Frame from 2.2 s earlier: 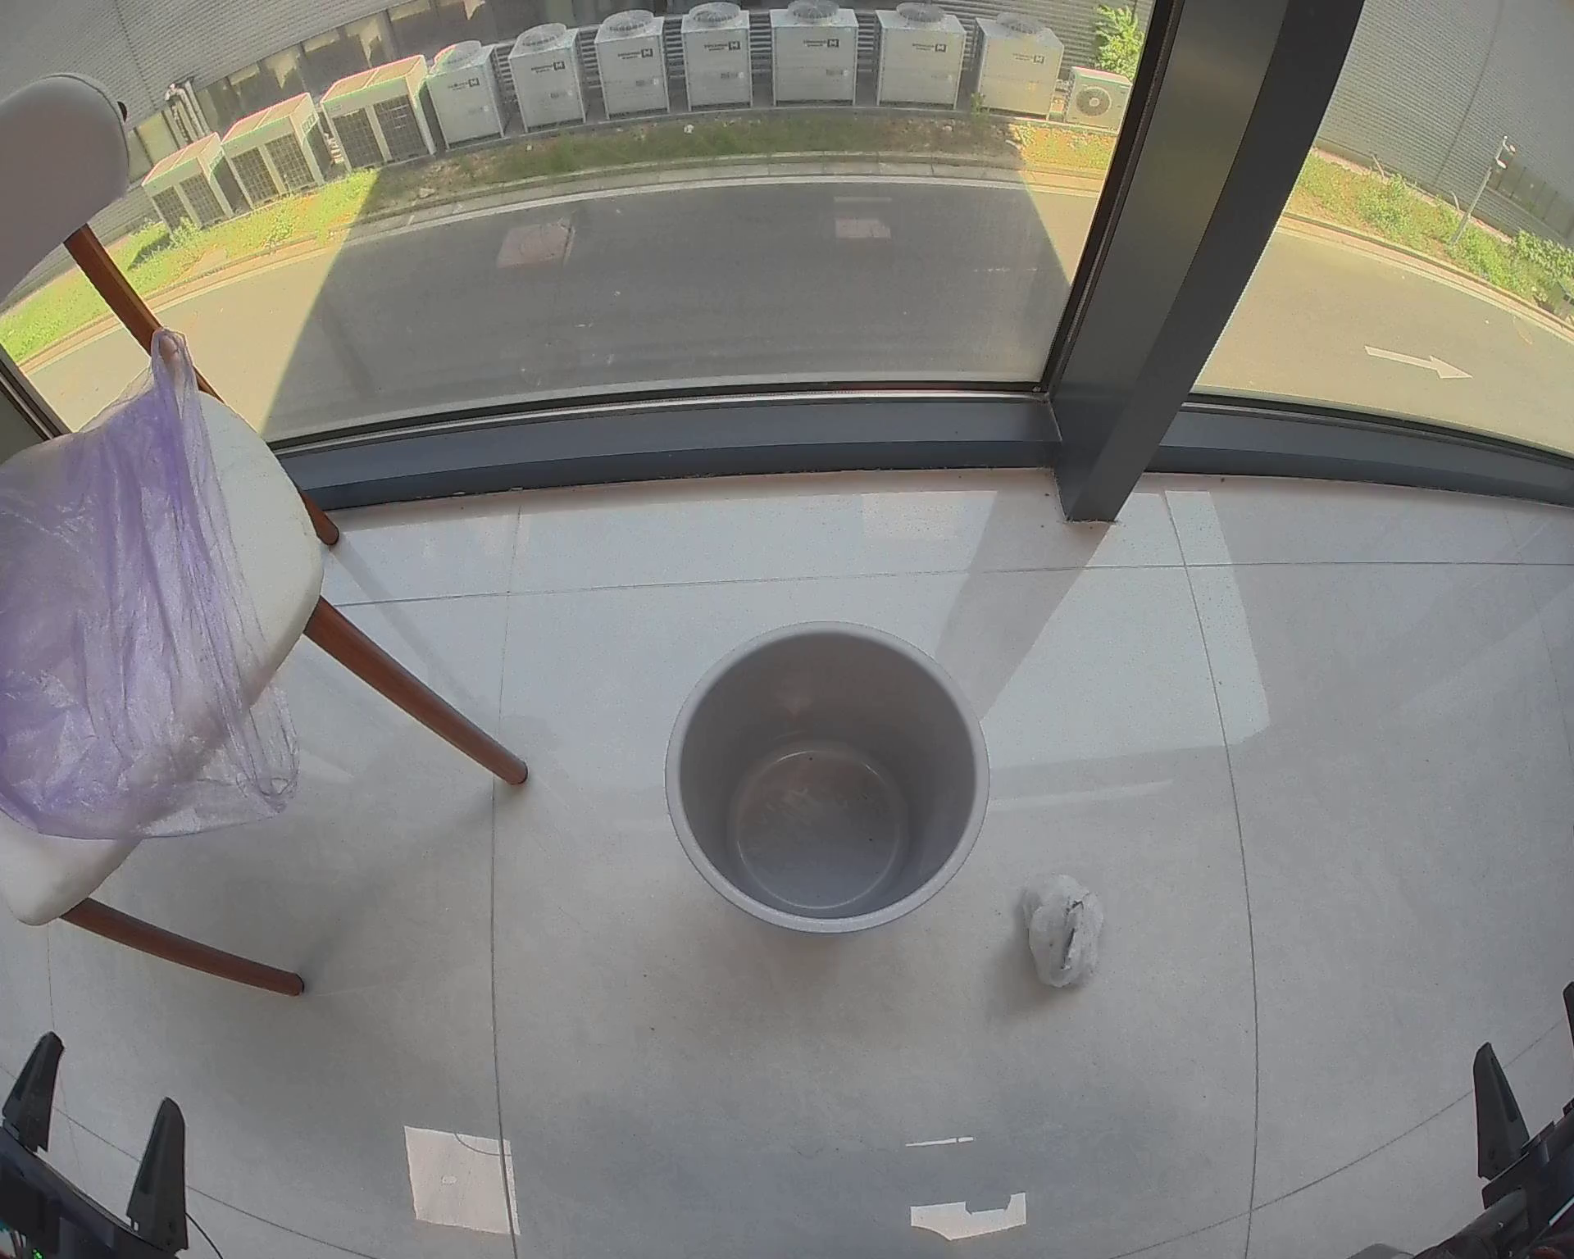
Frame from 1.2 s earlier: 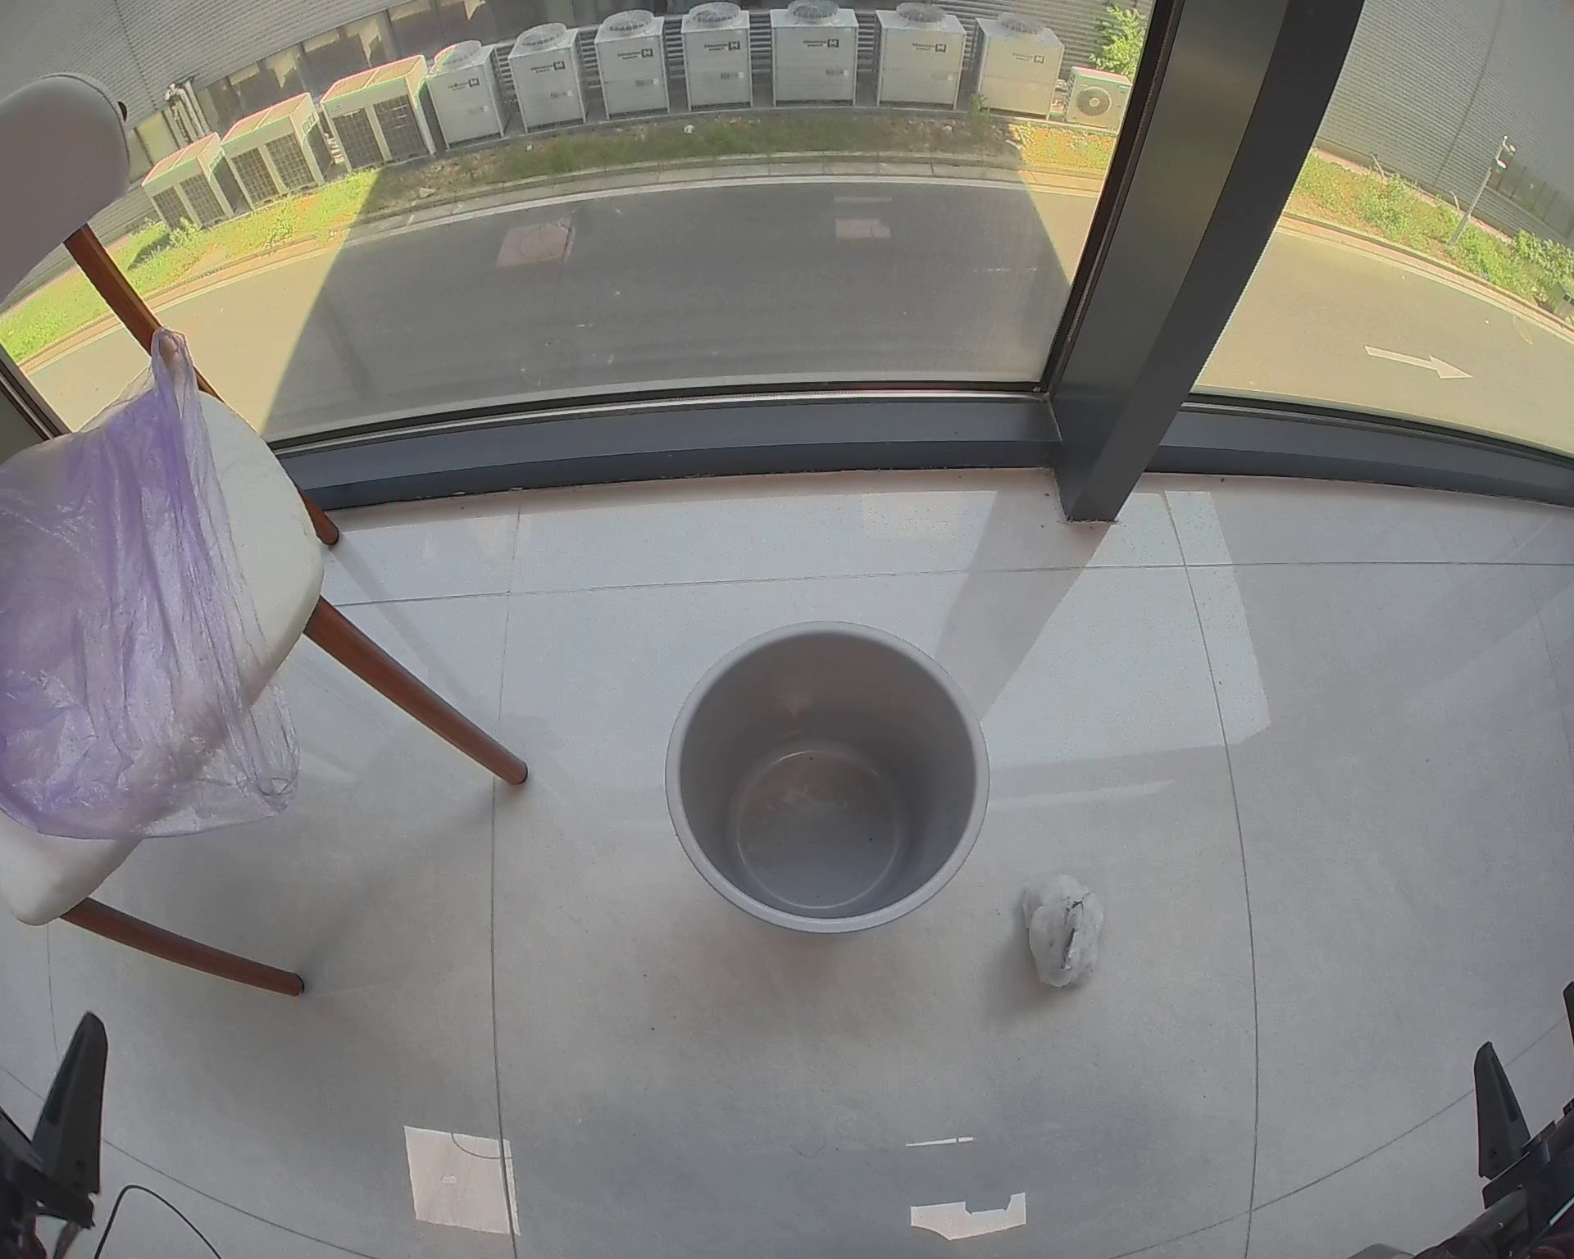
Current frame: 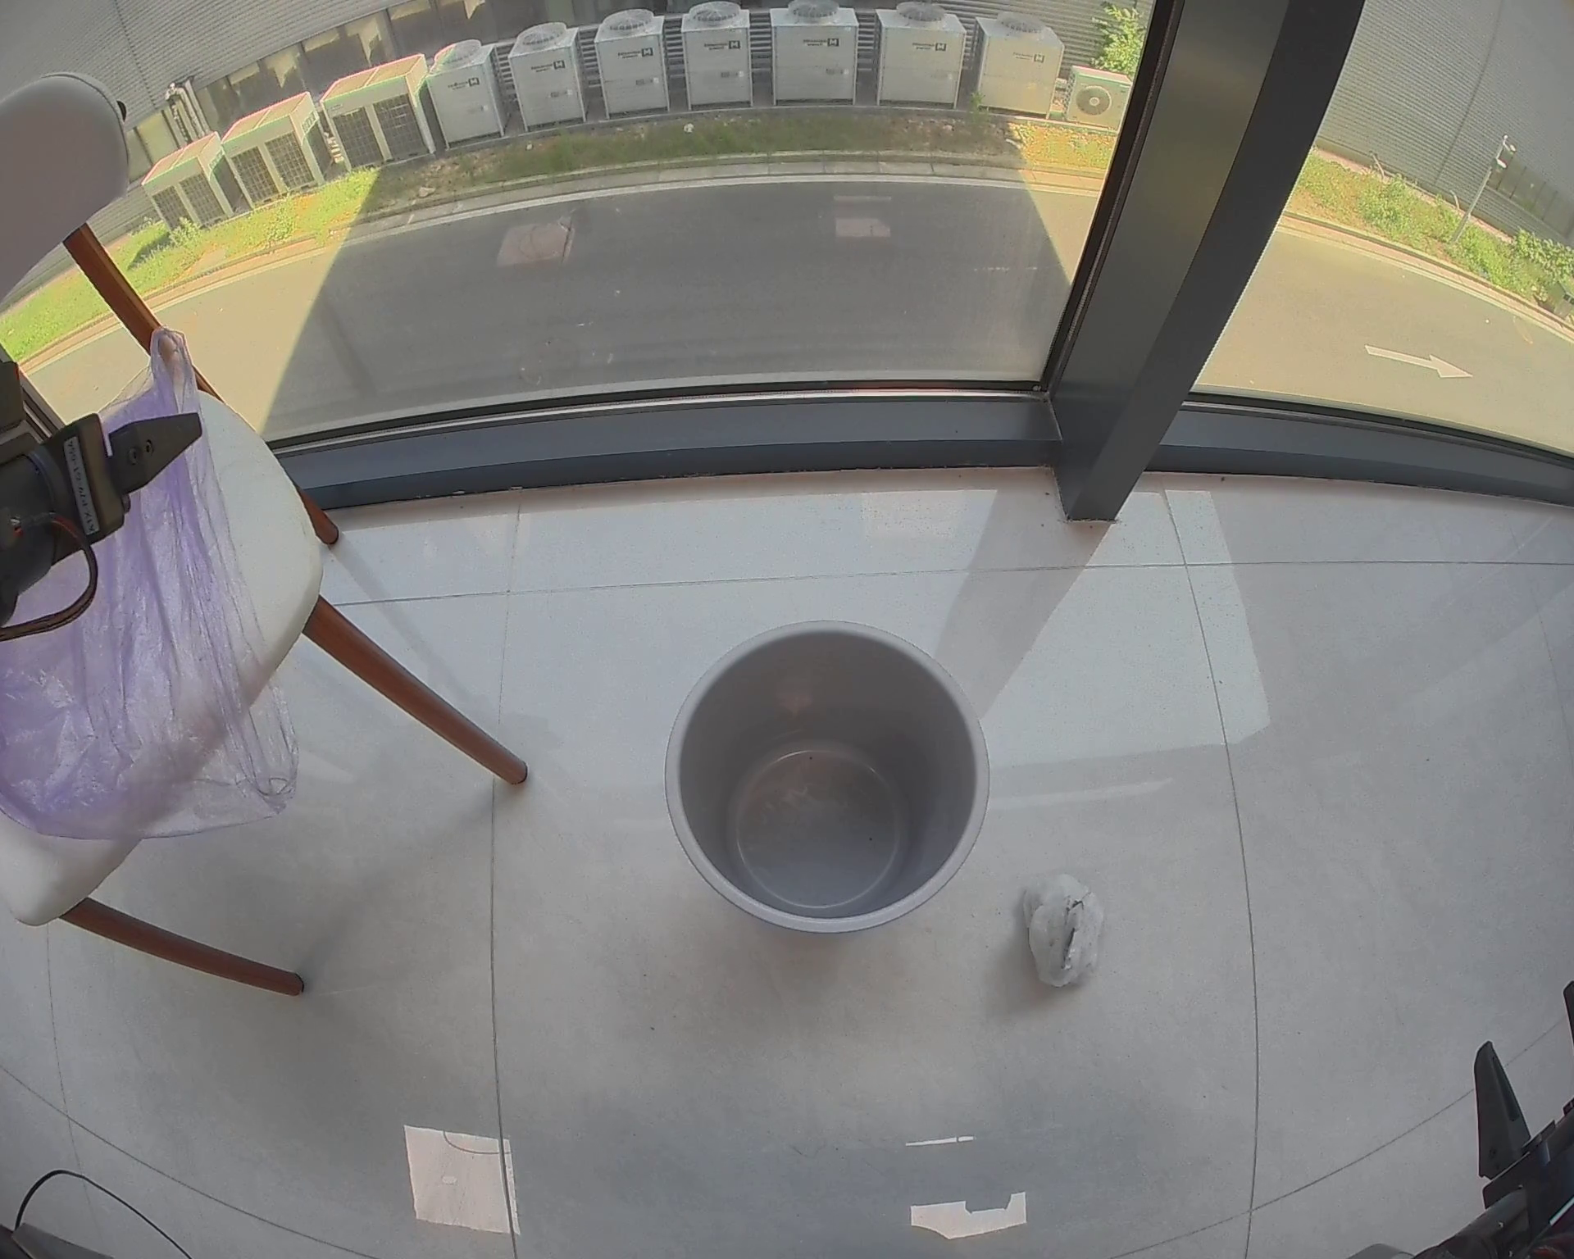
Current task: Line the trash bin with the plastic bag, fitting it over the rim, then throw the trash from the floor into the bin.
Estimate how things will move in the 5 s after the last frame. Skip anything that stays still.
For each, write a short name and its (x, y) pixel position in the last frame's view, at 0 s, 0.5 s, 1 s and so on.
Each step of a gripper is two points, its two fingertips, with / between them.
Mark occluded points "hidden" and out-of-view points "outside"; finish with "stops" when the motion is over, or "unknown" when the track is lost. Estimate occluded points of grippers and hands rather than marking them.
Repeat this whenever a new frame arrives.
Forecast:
purple plastic bag: (128, 615) (128, 615) (128, 615) (140, 620) (113, 602) (111, 535) (108, 467) (326, 455) (598, 455) (743, 581) (828, 663)
robot's left gripper: (83, 486)/(190, 431) (107, 539)/(212, 493) (139, 540)/(240, 498) (189, 532)/(197, 528) (123, 457)/(129, 452) (85, 444)/(90, 440) (146, 253)/(148, 249) (416, 151)/(418, 144) (702, 247)/(708, 242) (817, 371)/(824, 368) (913, 428)/(920, 426)

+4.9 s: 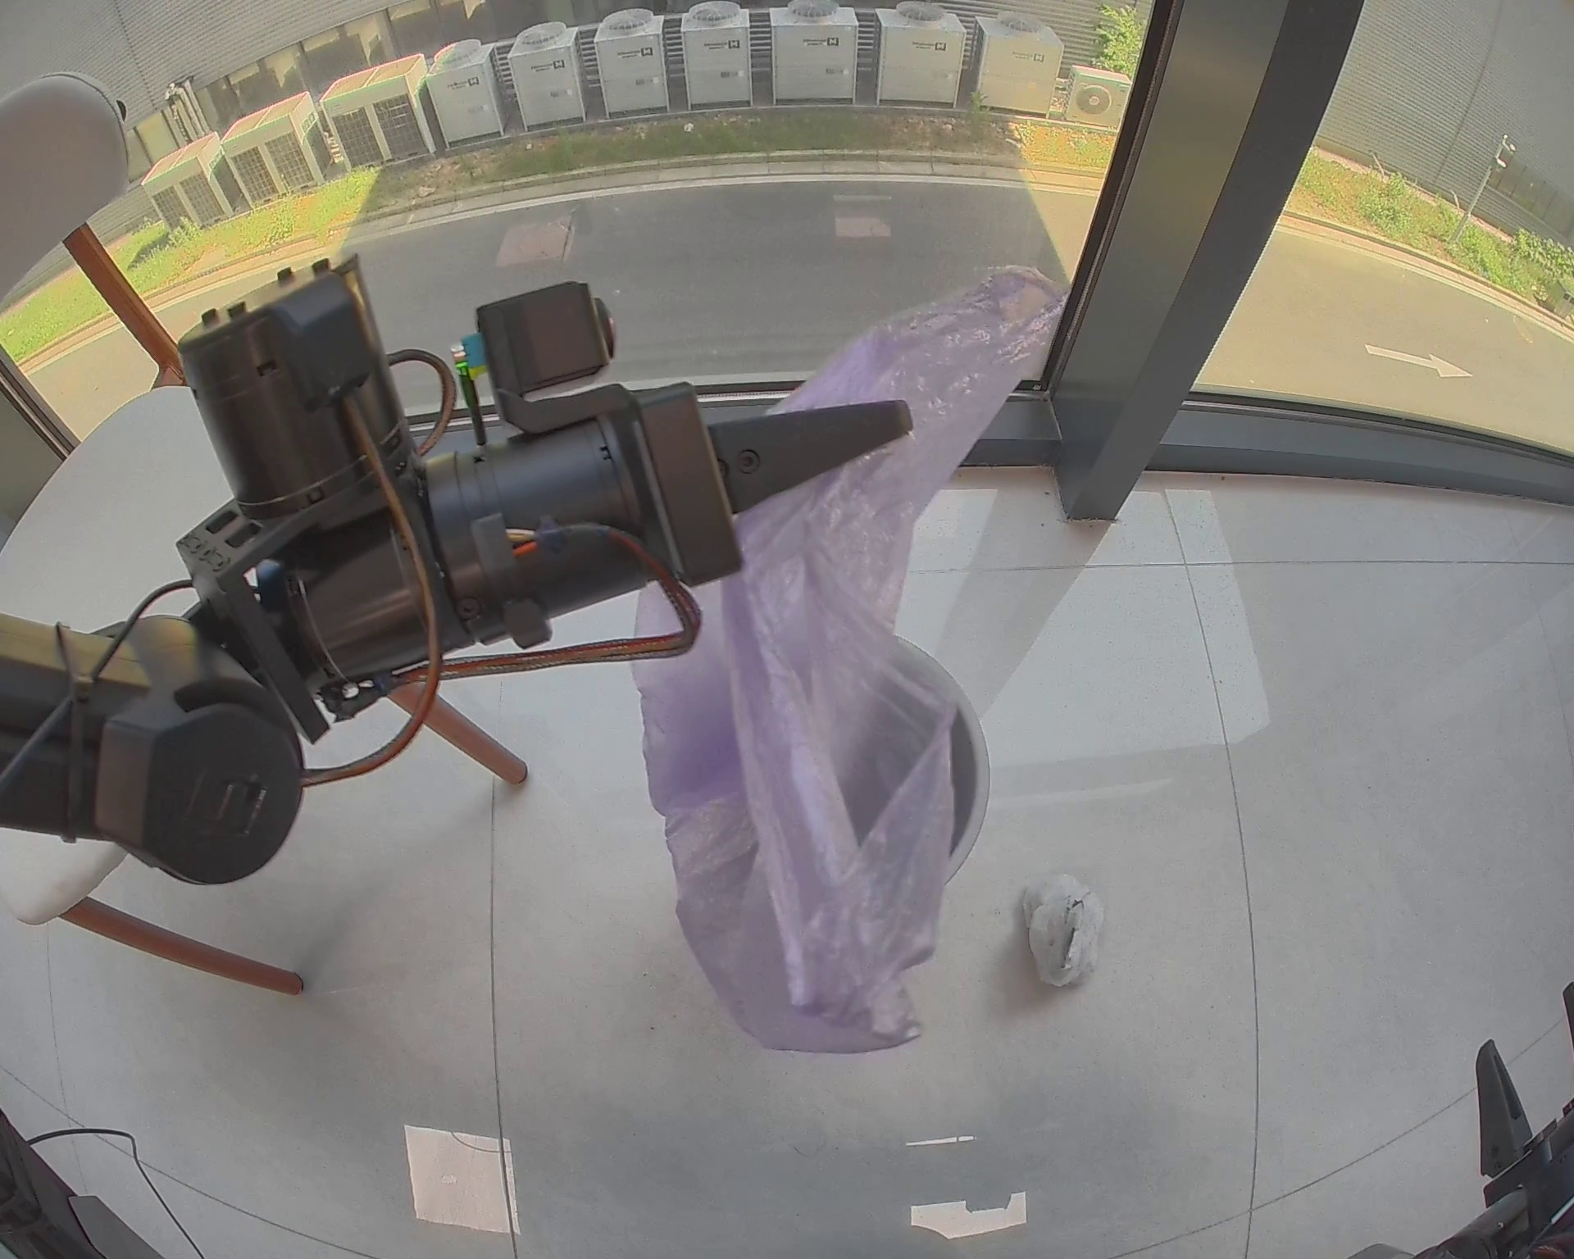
purple plastic bag: (812, 664) (895, 659) (870, 661) (848, 687) (814, 770) (791, 807) (785, 804) (785, 786) stops
robot's left gripper: (890, 413)/(897, 412) (938, 475)/(945, 474) (895, 501)/(901, 501) (867, 568)/(874, 569) (783, 745)/(789, 747) (714, 889)/(720, 893) (723, 835)/(730, 838) (720, 805)/(727, 808) (721, 805)/(728, 807) (725, 803)/(732, 807) (737, 799)/(744, 803)
robot's right gripper: (1487, 1049)/(1567, 996) (1487, 1049)/(1567, 996) (1487, 1049)/(1567, 996) (1487, 1049)/(1567, 996) (1487, 1049)/(1567, 996) (1487, 1049)/(1567, 997) (1543, 988)/outside (1438, 884)/(1496, 857) (1275, 804)/(1345, 812) (1165, 686)/(1240, 702) (1130, 608)/(1133, 609)

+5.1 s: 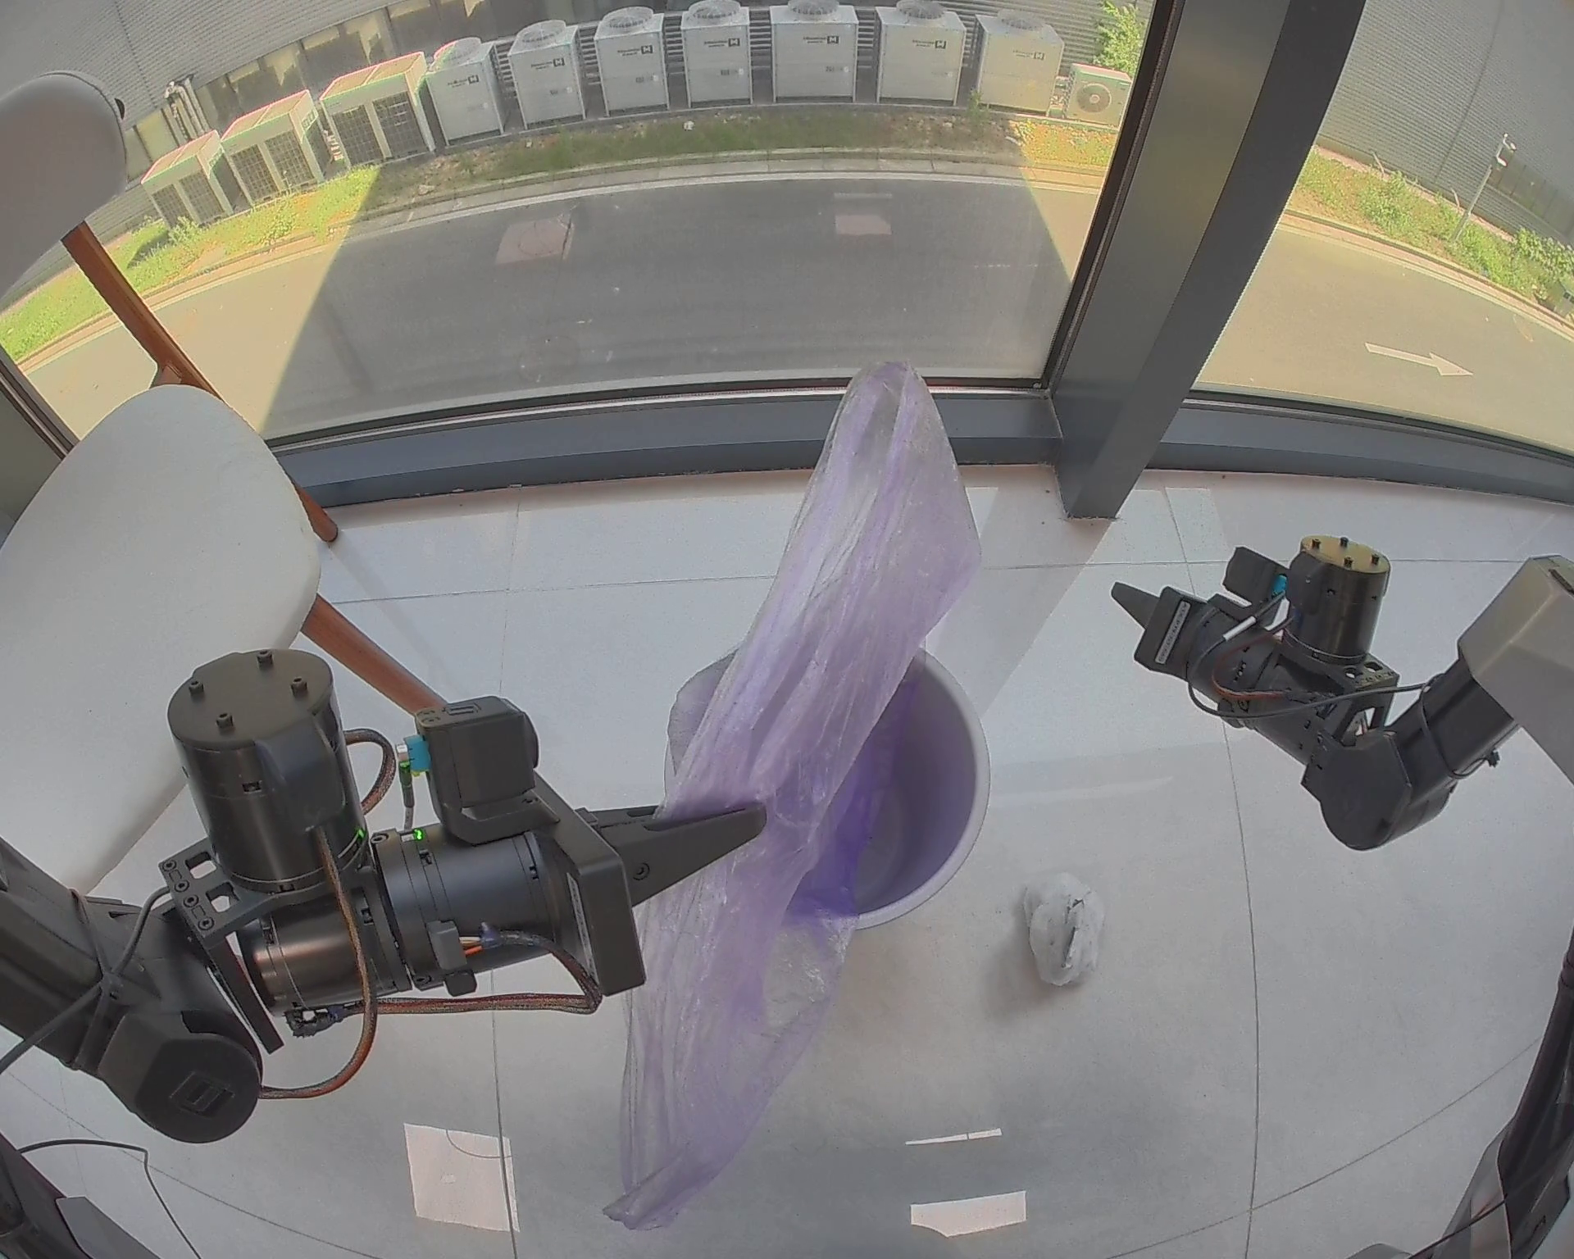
purple plastic bag: (792, 782) (802, 787) (797, 787) (782, 782) (782, 782) (826, 794) (871, 807) (865, 830) (846, 784) (868, 690) (896, 700)
robot's left gripper: (746, 804)/(753, 808) (760, 819)/(767, 822) (758, 806)/(765, 810) (758, 788)/(765, 792) (758, 796)/(765, 799) (790, 902)/(795, 909) (807, 1016)/(809, 1023) (793, 996)/(795, 998) (769, 691)/(773, 688) (817, 534)/(821, 530) (871, 480)/(876, 475)
robot's right gripper: (1117, 591)/(1121, 593) (1021, 554)/(1024, 555) (935, 582)/(938, 583) (874, 679)/(877, 680) (908, 777)/(912, 778) (1073, 602)/(1076, 603) (1002, 547)/(1004, 547) (934, 708)/(936, 707) (866, 833)/(867, 831) (917, 773)/(919, 772) (993, 844)/(996, 843)

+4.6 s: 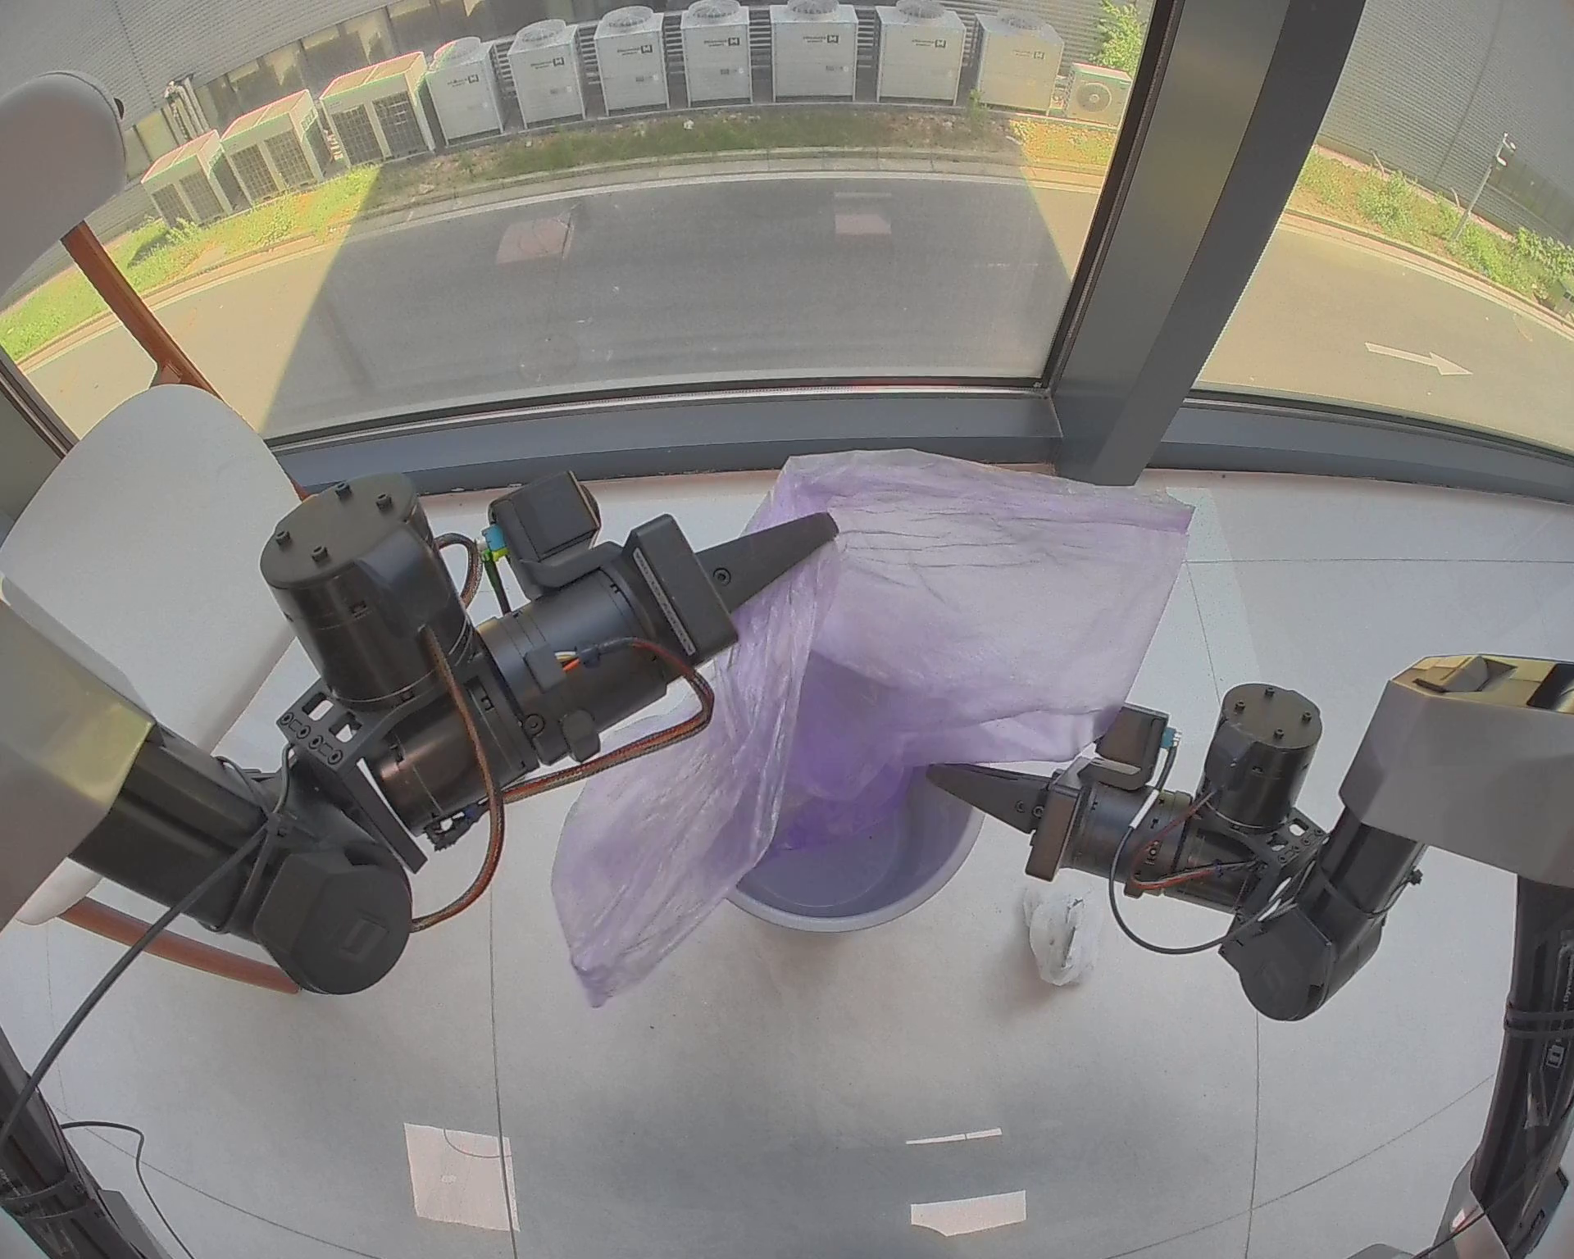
purple plastic bag: (871, 684) (903, 704) (918, 710) (911, 696) (917, 667) (922, 648) (908, 683) (895, 716) (880, 748) (879, 762) (878, 777)
robot's left gripper: (813, 523)/(818, 519) (895, 489)/(901, 484) (916, 579)/(923, 575) (906, 531)/(912, 527) (899, 525)/(905, 521) (882, 564)/(888, 561) (865, 578)/(871, 576) (829, 680)/(836, 680) (815, 746)/(822, 749) (840, 836)/(846, 843) (854, 873)/(860, 881)
robot's right gripper: (933, 773)/(936, 772) (991, 858)/(994, 857) (814, 912)/(817, 912) (699, 1033)/(703, 1033) (680, 830)/(684, 831) (842, 687)/(845, 689) (740, 909)/(744, 910) (751, 1066)/(756, 1065) (949, 873)/(951, 874) (972, 730)/(975, 734) (966, 597)/(1043, 692)

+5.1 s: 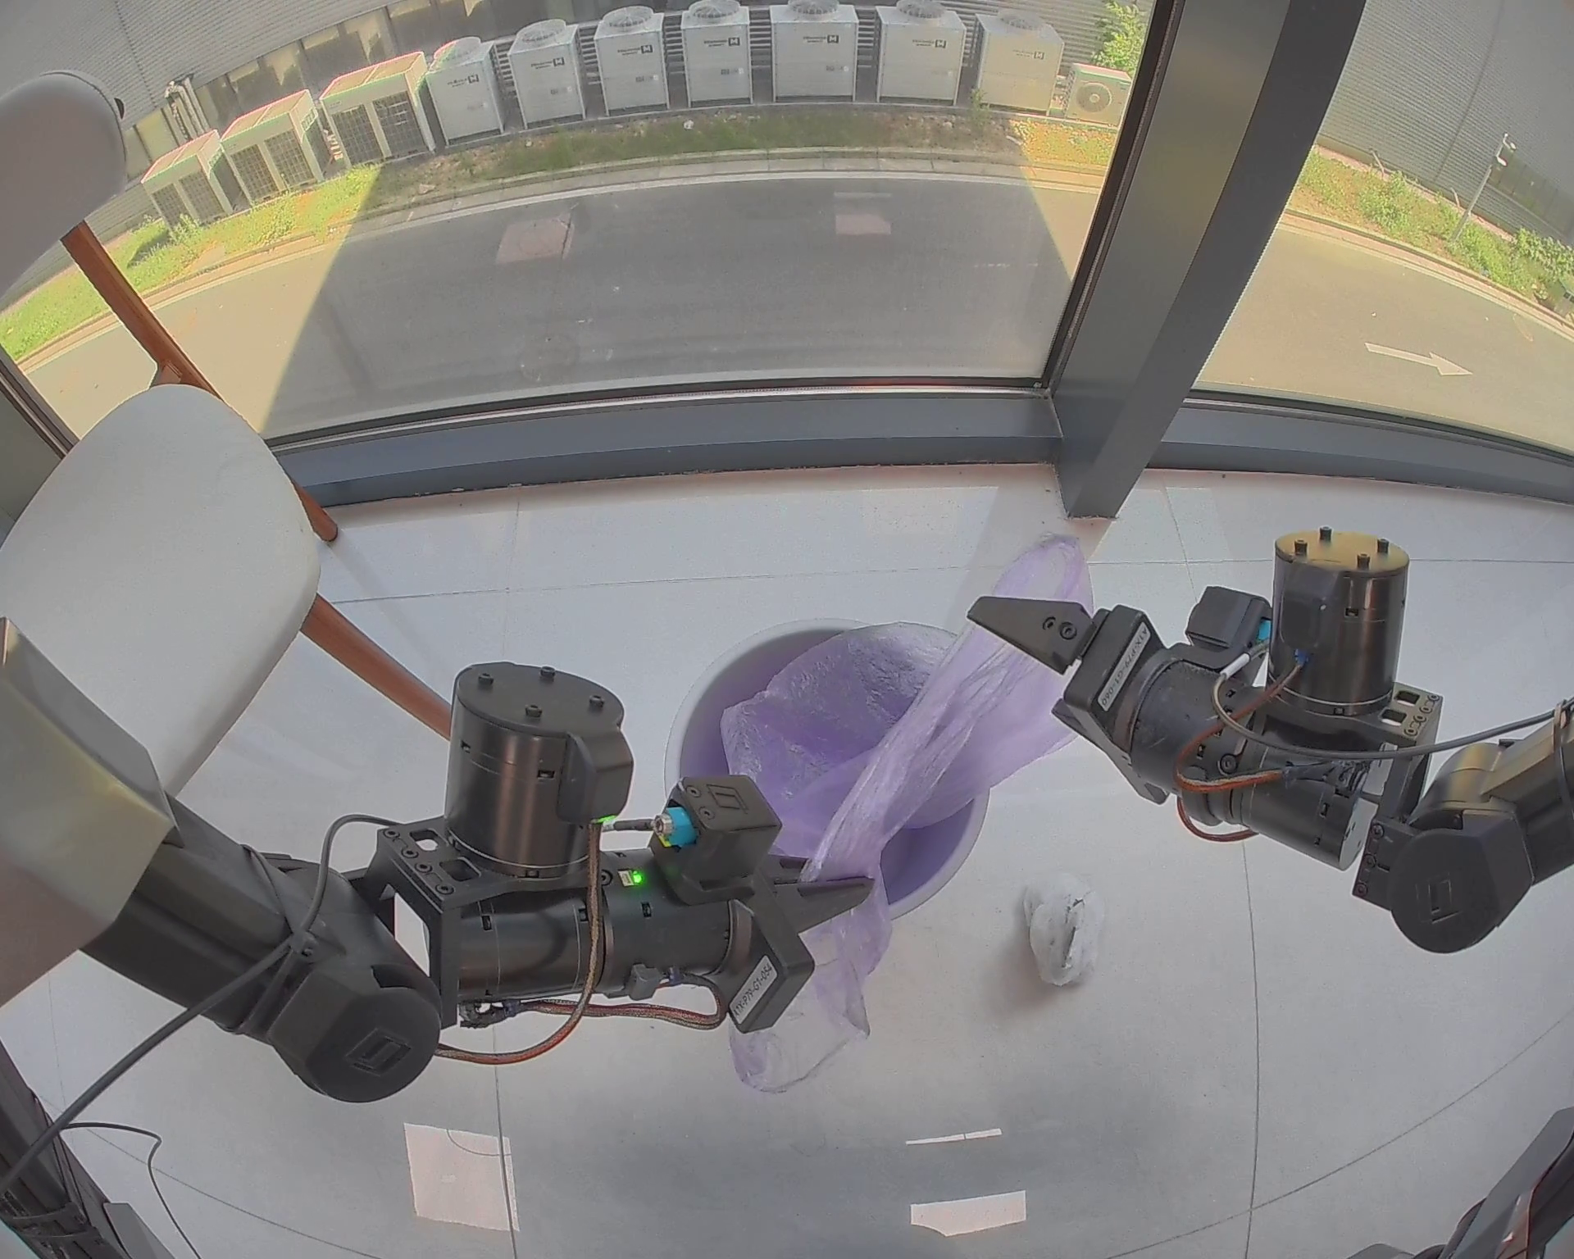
robot's left gripper: (854, 872)/(859, 880) (854, 856)/(860, 864) (857, 853)/(863, 861) (858, 849)/(864, 856) (854, 823)/(861, 830) (856, 823)/(863, 829) (855, 829)/(861, 836) (852, 830)/(859, 837) stops
robot's right gripper: (980, 617)/(1059, 711) (1012, 647)/(1094, 740) (993, 631)/(1080, 726) (1001, 675)/(1089, 763) (1031, 728)/(1121, 813) (1047, 753)/(1137, 836) (1016, 619)/(1105, 720) (1024, 606)/(1108, 704) (1010, 612)/(1096, 704) (1049, 668)/(1135, 757) (1065, 682)/(1152, 771)

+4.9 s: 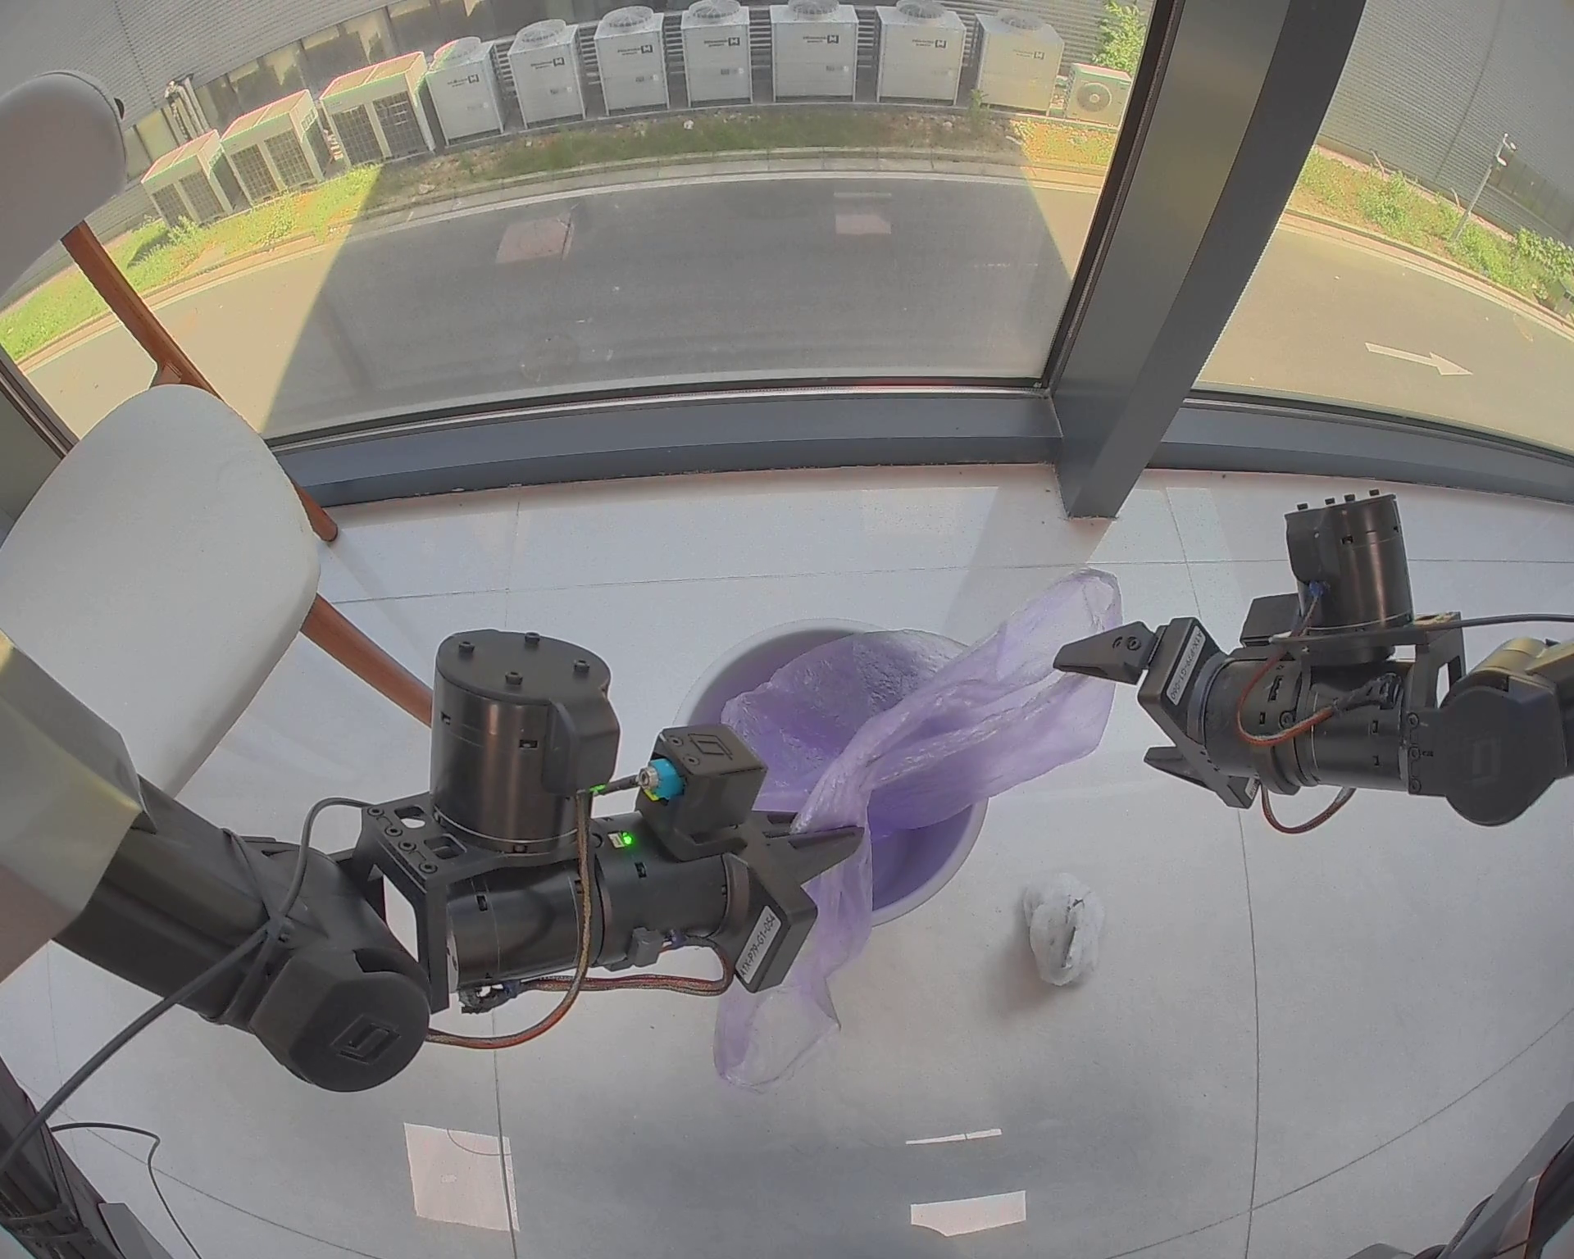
purple plastic bag: (885, 782) (890, 787) (880, 784) (871, 782) (867, 782) (863, 782) (861, 782) (860, 781) (854, 786) (844, 803) (839, 828)
robot's left gripper: (842, 824)/(849, 831) (844, 820)/(851, 827) (842, 820)/(850, 827) (818, 834)/(825, 840) (822, 814)/(830, 819) (734, 783)/(873, 833) (666, 780)/(806, 814) (679, 803)/(793, 837) (709, 825)/(717, 827) (664, 697)/(671, 696) (620, 799)/(627, 799)
robot's right gripper: (1063, 666)/(1149, 757) (1076, 718)/(1163, 803) (1063, 686)/(1148, 773) (1032, 684)/(1036, 688) (981, 639)/(986, 642) (1003, 675)/(1008, 678) (1003, 673)/(1007, 675) (1003, 667)/(1007, 669) (1000, 652)/(1004, 655) (963, 671)/(967, 672) (1034, 915)/(1036, 913)

